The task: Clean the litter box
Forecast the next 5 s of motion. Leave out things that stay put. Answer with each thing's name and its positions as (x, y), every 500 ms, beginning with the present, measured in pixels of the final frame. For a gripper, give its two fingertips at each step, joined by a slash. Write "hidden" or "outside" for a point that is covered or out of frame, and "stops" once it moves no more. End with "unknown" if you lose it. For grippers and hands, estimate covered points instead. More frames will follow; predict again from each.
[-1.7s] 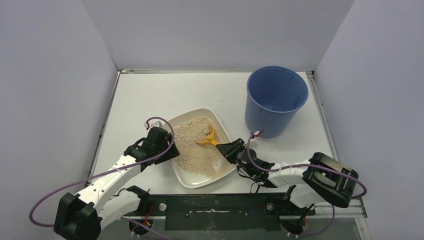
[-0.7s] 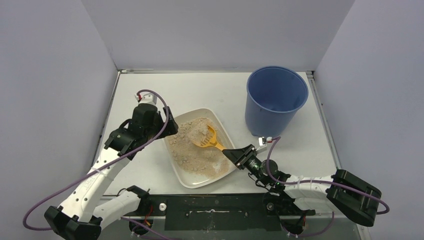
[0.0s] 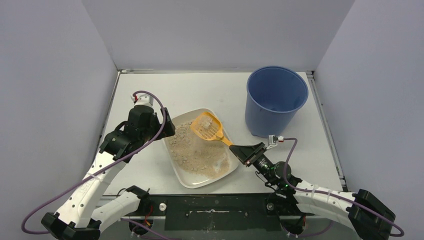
orange slotted scoop: (213, 132) (212, 132) (213, 127) (225, 107) (269, 87) (294, 92) (300, 92) (293, 90) (270, 85) (247, 82) (231, 108)
robot's left gripper: (153, 131)/(174, 127) (152, 131)/(172, 126) (150, 130)/(171, 126) (149, 131)/(170, 128) (149, 131)/(170, 128) (150, 132)/(171, 129) (150, 132)/(171, 129) (149, 133)/(170, 130) (150, 136)/(171, 133) stops
robot's right gripper: (230, 146)/(230, 147) (227, 149)/(228, 149) (228, 144)/(228, 145) (239, 126)/(239, 126) (279, 109)/(280, 110) (300, 112)/(302, 114) (297, 110)/(302, 111) (292, 109)/(297, 108) (287, 102)/(291, 99) (254, 96)/(259, 93) (226, 118)/(230, 116)

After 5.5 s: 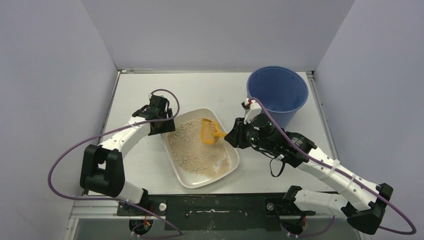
white litter tray with sand: (201, 148) (202, 147) (203, 147) (205, 149) (207, 150) (211, 151) (213, 152) (214, 154) (212, 155) (207, 156) (203, 156)
orange slotted scoop: (215, 133) (216, 146) (216, 158) (212, 164) (208, 163) (203, 157) (199, 152) (200, 151) (202, 149) (204, 146) (206, 143)
robot's left gripper: (157, 132)/(171, 130) (162, 130)/(164, 130) (163, 134)/(165, 134) (164, 142)/(166, 141) (164, 146)/(166, 146) (167, 148)/(169, 148) (168, 149)/(170, 148) (168, 150)/(170, 149) (168, 151)/(170, 150) (166, 149)/(168, 149) (161, 146)/(163, 145)
robot's right gripper: (226, 137)/(230, 136) (223, 148)/(226, 148) (226, 154)/(230, 155) (219, 163)/(223, 164) (215, 165)/(219, 166) (211, 161)/(214, 163) (209, 158)/(212, 161) (210, 157)/(212, 158) (215, 157)/(217, 158) (218, 155)/(219, 156) (221, 151)/(223, 152)

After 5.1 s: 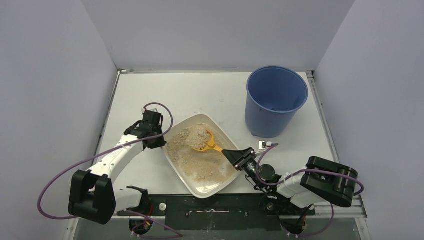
orange slotted scoop: (207, 142) (207, 138) (208, 136) (208, 137) (208, 137) (209, 134) (210, 133) (209, 133) (221, 109) (256, 89) (271, 88)
robot's left gripper: (160, 144)/(162, 144) (153, 140)/(159, 139) (150, 132)/(163, 128) (151, 129)/(166, 124) stops
robot's right gripper: (223, 149)/(224, 150) (227, 145)/(227, 146) (229, 146)/(229, 147) (228, 145)/(228, 146) (229, 144)/(228, 144) (228, 142)/(227, 143) (229, 143)/(229, 144) (229, 141)/(229, 142) (240, 123)/(239, 124) (271, 107)/(271, 108) (294, 104)/(297, 106)

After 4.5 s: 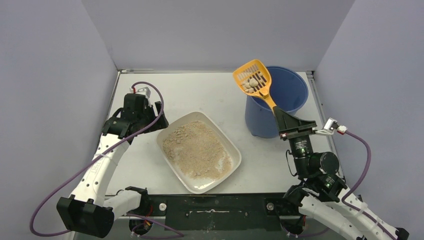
white litter tray with sand: (199, 152) (199, 152) (199, 152) (199, 152) (199, 152) (199, 152) (202, 152) (202, 155) (201, 158) (201, 164) (202, 171)
orange slotted scoop: (258, 88) (272, 88) (286, 89) (290, 84) (279, 71) (224, 89) (212, 112) (213, 125) (218, 134) (221, 137) (223, 143)
robot's left gripper: (151, 127)/(167, 123) (152, 128)/(168, 124) (155, 132)/(170, 129) (155, 140)/(170, 136) (157, 150)/(172, 145) (164, 160)/(178, 156) (168, 161)/(174, 159) (169, 151)/(171, 151) (169, 147)/(171, 147) (170, 154)/(172, 154) (173, 160)/(175, 160)
robot's right gripper: (274, 106)/(274, 107) (295, 105)/(297, 106) (293, 105)/(298, 105) (290, 103)/(295, 100) (282, 87)/(287, 83) (236, 96)/(240, 93) (221, 113)/(225, 110) (220, 123)/(224, 121) (228, 133)/(231, 133) (231, 132)/(234, 133) (234, 139)/(237, 140)

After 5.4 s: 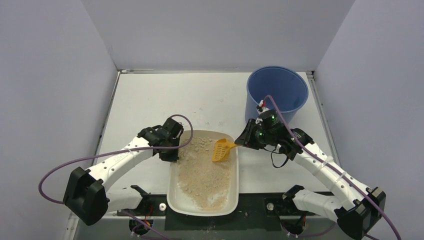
white litter tray with sand: (203, 173) (202, 174) (199, 175) (194, 175) (192, 176) (191, 176) (195, 174) (197, 170) (198, 166) (200, 163) (201, 163)
orange slotted scoop: (227, 149) (223, 150) (221, 154) (210, 152) (196, 152) (193, 153) (196, 155) (201, 153) (206, 147) (211, 142) (210, 145)
robot's left gripper: (174, 161)/(176, 161) (175, 159)/(177, 159) (173, 155)/(175, 156) (171, 153)/(173, 153) (169, 153)/(171, 154) (168, 152)/(170, 152) (171, 151)/(173, 151) stops
robot's right gripper: (236, 142)/(240, 143) (235, 145)/(238, 147) (236, 156)/(238, 157) (228, 155)/(229, 156) (212, 155)/(213, 156) (209, 158)/(210, 160) (214, 161)/(214, 162) (218, 163)/(219, 164) (228, 155)/(228, 156) stops

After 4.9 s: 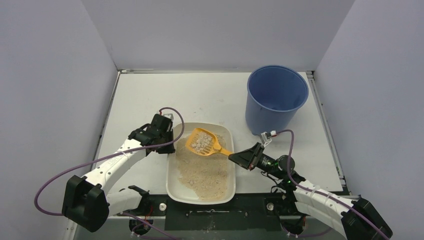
white litter tray with sand: (201, 163) (201, 163) (200, 163) (200, 162) (201, 157) (202, 154) stops
orange slotted scoop: (209, 146) (211, 143) (212, 142) (214, 138) (218, 120) (234, 98) (265, 88) (292, 94) (294, 92) (292, 89) hidden
robot's left gripper: (172, 151)/(174, 150) (172, 151)/(174, 151) (171, 152)/(173, 151) (171, 152)/(173, 152) (171, 148)/(173, 148) (173, 147)/(175, 147) (174, 147)/(176, 146) (175, 147)/(177, 147) (174, 148)/(180, 146) (168, 145)/(180, 141) (162, 133)/(176, 130)
robot's right gripper: (229, 155)/(229, 156) (229, 155)/(229, 156) (231, 153)/(231, 154) (233, 150)/(233, 151) (236, 133)/(236, 134) (246, 114)/(247, 115) (272, 101)/(273, 103) (294, 109)/(296, 112) (295, 107)/(300, 108) (290, 101)/(295, 100) (290, 87)/(295, 85)

